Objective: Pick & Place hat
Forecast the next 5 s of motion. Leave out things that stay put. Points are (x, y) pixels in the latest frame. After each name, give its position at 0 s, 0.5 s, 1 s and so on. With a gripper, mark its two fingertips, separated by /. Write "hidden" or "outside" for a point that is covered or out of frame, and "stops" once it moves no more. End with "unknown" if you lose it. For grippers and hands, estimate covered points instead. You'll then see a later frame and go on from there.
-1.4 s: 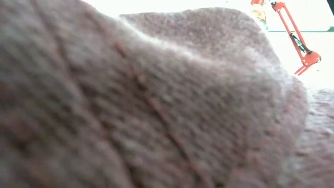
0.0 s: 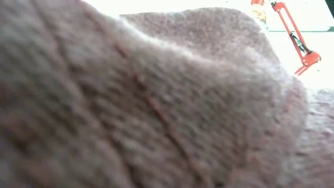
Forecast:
robot's left gripper: outside outside outside outside outside outside outside (122, 2)/outside (121, 24)/(126, 22) (126, 46)/(130, 46) (128, 48)/(132, 47)
robot's right gripper: outside outside (148, 3)/(148, 3) (153, 7)/(153, 7) (151, 23)/(151, 23) (148, 21)/(148, 27) (147, 19)/(149, 32) (146, 22)/(148, 36) (146, 24)/(149, 37) (143, 24)/(147, 38) (134, 18)/(139, 34)

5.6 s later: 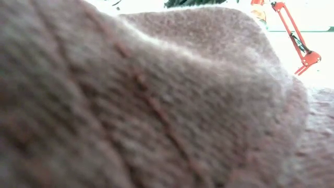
robot's left gripper: (128, 47)/(132, 47) (129, 44)/(133, 43) (129, 44)/(133, 43) (129, 44)/(133, 42) (129, 44)/(134, 43) (129, 44)/(134, 43) (129, 44)/(134, 43) (124, 29)/(128, 27) (115, 14)/(117, 7) outside (97, 10)/outside
robot's right gripper: (152, 31)/(162, 43) (157, 34)/(168, 44) (170, 23)/(170, 23) (162, 35)/(162, 35) (154, 50)/(154, 50) (158, 56)/(158, 56) (161, 42)/(161, 42) (160, 12)/(160, 12) outside outside outside

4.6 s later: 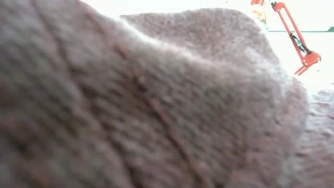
maroon baseball cap: (162, 104) (162, 104) (162, 104) (162, 104) (154, 113) (131, 69) (127, 12) (145, 4) (148, 17) (151, 25) (147, 32)
robot's left gripper: outside (97, 11)/outside (96, 8)/outside (98, 12)/outside (100, 13)/outside (104, 7)/outside outside outside outside outside outside
robot's right gripper: outside outside outside outside outside (229, 33)/(229, 34) outside outside (144, 1)/(144, 2) (149, 4)/(149, 4) (136, 21)/(136, 22)

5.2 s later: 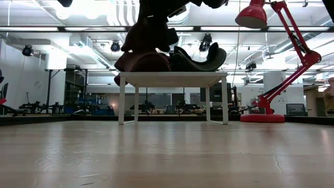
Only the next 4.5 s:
maroon baseball cap: (146, 38) (146, 44) (145, 47) (145, 50) stops
robot's left gripper: outside outside (112, 14)/(110, 6) (113, 33)/(113, 26) (119, 33)/(119, 27) (122, 23)/(121, 14) outside (88, 17)/(86, 7) (88, 46)/(84, 35) (89, 58)/(87, 52)
robot's right gripper: (140, 21)/(140, 21) (138, 27)/(139, 30) (132, 24)/(138, 35) (138, 37)/(145, 46) (134, 25)/(143, 35) (167, 16)/(174, 23) (227, 1)/(229, 8) outside outside/(277, 5) (292, 26)/(281, 33)

